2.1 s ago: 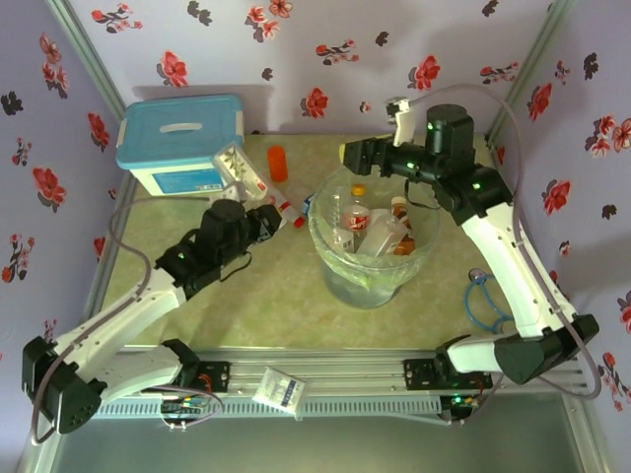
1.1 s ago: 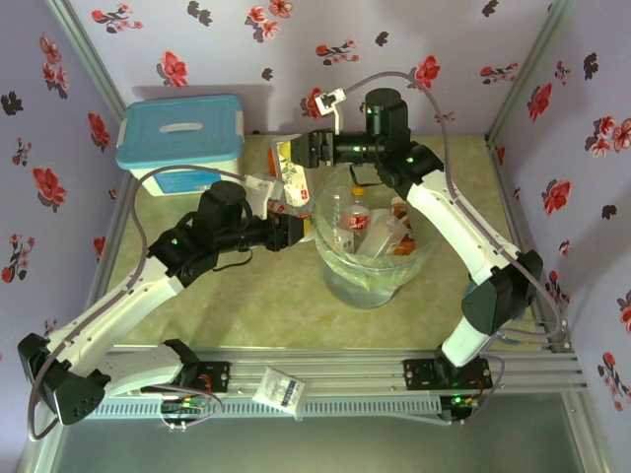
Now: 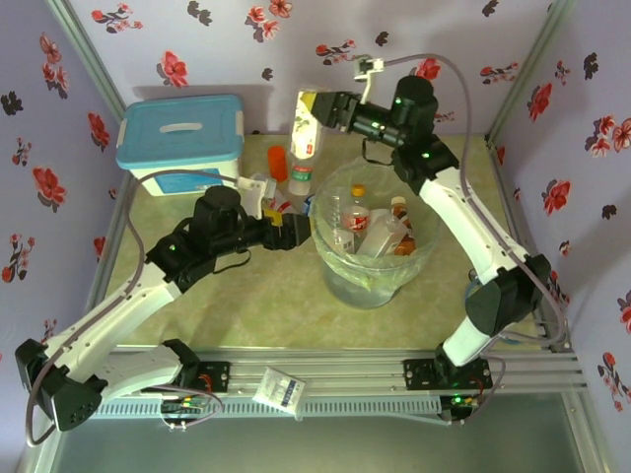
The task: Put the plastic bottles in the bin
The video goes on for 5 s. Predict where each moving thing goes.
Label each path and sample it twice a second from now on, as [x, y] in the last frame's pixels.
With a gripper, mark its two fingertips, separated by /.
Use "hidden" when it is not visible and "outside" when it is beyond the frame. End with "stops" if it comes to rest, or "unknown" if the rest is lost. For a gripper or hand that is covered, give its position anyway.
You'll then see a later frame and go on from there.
clear tea bottle with white floral label: [307, 136] [373, 148] [358, 217] [354, 230] [352, 232] [353, 236] [357, 240] [356, 240] [354, 243] [353, 245] [350, 245]
red-label bottle with yellow cap: [356, 218] [356, 218] hidden hidden hidden hidden [359, 219] [360, 222] [361, 226] stops
frosted square bottle: [382, 239] [382, 239] [385, 240] [381, 247] [385, 249] [387, 251] [385, 252] [385, 252] [387, 253] [390, 254] [392, 254]
robot's left gripper: [284, 216]/[312, 220] [295, 216]/[323, 219] [297, 215]/[325, 217] [298, 214]/[326, 216] [298, 214]/[326, 216] [299, 215]/[326, 217] [300, 214]/[328, 215] [300, 214]/[327, 215] [298, 212]/[325, 213] [292, 207]/[319, 206] [243, 200]/[270, 185]
robot's right gripper: [307, 98]/[316, 97] [383, 107]/[396, 107] [356, 184]/[367, 183] [350, 201]/[362, 198] [356, 174]/[377, 164] [342, 198]/[354, 193] [342, 209]/[352, 204] [346, 195]/[360, 188] [341, 225]/[353, 219] [343, 200]/[364, 190] [372, 181]/[398, 174]

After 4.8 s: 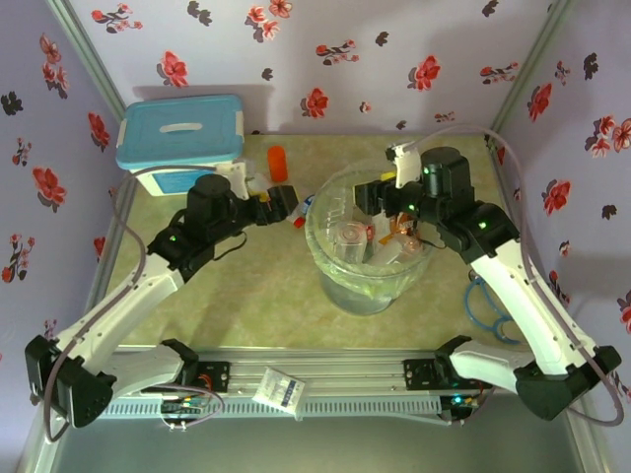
translucent bottle with red cap: [275, 198] [275, 198] [275, 198] [274, 199] [266, 199] [266, 190] [274, 195] [281, 202] [289, 198] [330, 150] [405, 144]
robot's left gripper: [267, 195]/[295, 190] [244, 220]/[270, 199] [260, 220]/[280, 198] [270, 217]/[285, 200] [268, 214]/[275, 205] [264, 200]/[277, 194] [270, 205]/[281, 209] [282, 214]/[293, 219] [280, 211]/[299, 221] [273, 204]/[296, 216] [296, 206]/[319, 215]
robot's right gripper: [357, 187]/[382, 178] [384, 185]/[412, 181] [390, 189]/[420, 186] [395, 195]/[425, 191] [397, 194]/[428, 191] [379, 181]/[407, 177] [307, 158]/[332, 150] [272, 172]/[291, 166] [275, 172]/[286, 168] [333, 103]/[346, 99] [413, 114]/[428, 112]

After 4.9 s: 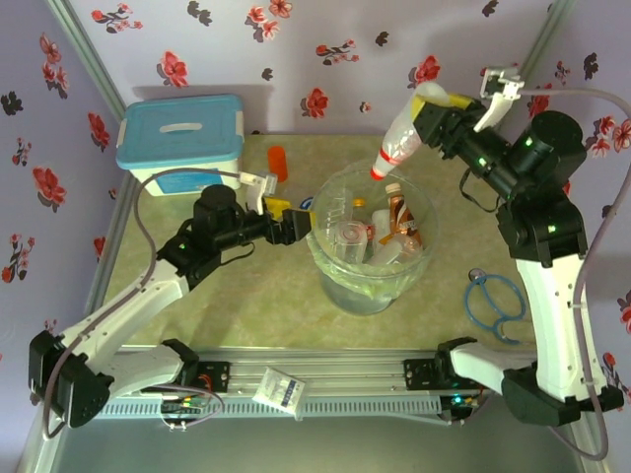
translucent bottle with red cap: [409, 129] [389, 204] [383, 214] [377, 224] [374, 230] [374, 233] stops
robot's left gripper: [291, 205]/[314, 214] [303, 208]/[328, 216] [306, 206]/[331, 213] [306, 206]/[331, 212] [306, 205]/[331, 212] [307, 205]/[332, 211] [283, 196]/[312, 200] [262, 211]/[286, 193] [291, 222]/[309, 199] [306, 217]/[321, 196] [309, 212]/[318, 197]
robot's right gripper: [417, 99]/[432, 96] [392, 172]/[405, 173] [376, 196]/[388, 198] [380, 192]/[405, 186] [374, 196]/[386, 193] [367, 203]/[383, 201] [378, 187]/[401, 183] [387, 188]/[413, 185] [395, 191]/[422, 188] [400, 194]/[427, 192] [402, 194]/[430, 192]

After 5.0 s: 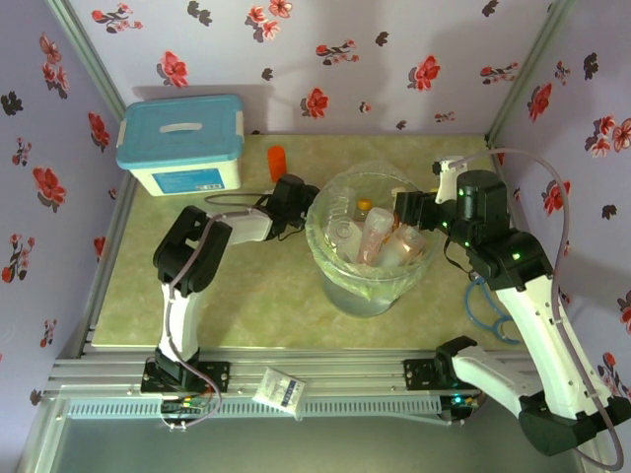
clear bottle with blue label: hidden [300, 191] [275, 180] [279, 188] [282, 193] [312, 162] [343, 141] [376, 156] [381, 180] [379, 202] [380, 205]
robot's left gripper: [310, 211]/[319, 197] [299, 210]/[310, 198] [269, 193]/[288, 190] [259, 200]/[278, 205] [272, 202]/[288, 208] [266, 198]/[291, 209] [266, 200]/[291, 211] [291, 204]/[316, 212] [296, 205]/[321, 211] stops
robot's right gripper: [402, 195]/[430, 192] [401, 194]/[429, 191] [370, 175]/[395, 170] [288, 176]/[313, 164] [266, 173]/[286, 164] [268, 170]/[282, 164] [347, 104]/[366, 98] [382, 127]/[401, 125] [370, 161]/[388, 156] [357, 186]/[374, 177] [357, 194]/[377, 184]

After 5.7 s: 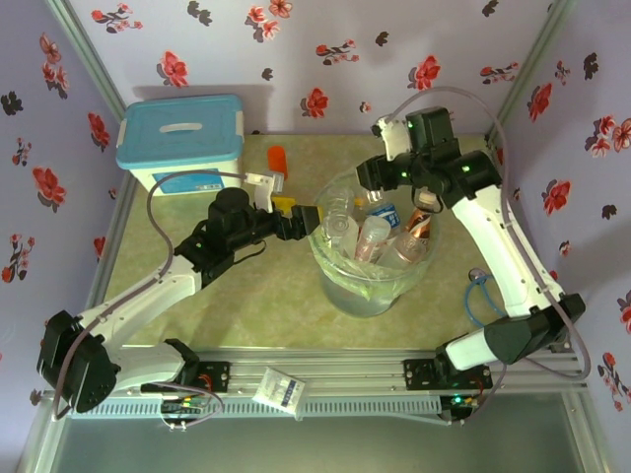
clear tea bottle with white floral label: [342, 238] [340, 237] [339, 236] [339, 236] [332, 236] [288, 239] stops
translucent bottle with red cap: [371, 242] [370, 242] [370, 242] [370, 242] [363, 240] [317, 233] stops
clear bottle with blue label: [381, 210] [379, 208] [379, 207] [379, 207] [370, 206] [304, 199] [298, 197] stops
transparent bin with plastic liner: [373, 240] [371, 240] [371, 240] [371, 240] [363, 238] [313, 232] stops
brown bottle with cream cap: [418, 224] [412, 224] [409, 224] [409, 224] [399, 220] [336, 200] stops
red-label bottle with yellow cap: [361, 230] [360, 230] [360, 230] [360, 230] [352, 228] [296, 226] stops
frosted square bottle: [400, 255] [400, 255] [399, 255] [399, 255] [393, 251] [350, 229] stops
clear ribbed bottle: [340, 215] [339, 215] [339, 215] [339, 215] [331, 215] [277, 219] stops
robot's left gripper: [296, 202]/[321, 208] [294, 201]/[320, 207] [257, 196]/[286, 198] [224, 210]/[256, 207] [210, 217]/[242, 211] [178, 239]/[212, 225] [157, 256]/[191, 239] [145, 252]/[180, 238] [150, 236]/[185, 226] [156, 226]/[192, 219] [170, 224]/[204, 220]
robot's right gripper: [360, 172]/[376, 166] [356, 172]/[378, 166] [417, 169]/[447, 168] [422, 211]/[445, 216] [402, 211]/[420, 217] [343, 182]/[359, 186] [389, 154]/[423, 163] [429, 219]/[464, 229] [432, 225]/[465, 233] [432, 217]/[465, 227] [431, 214]/[464, 224]

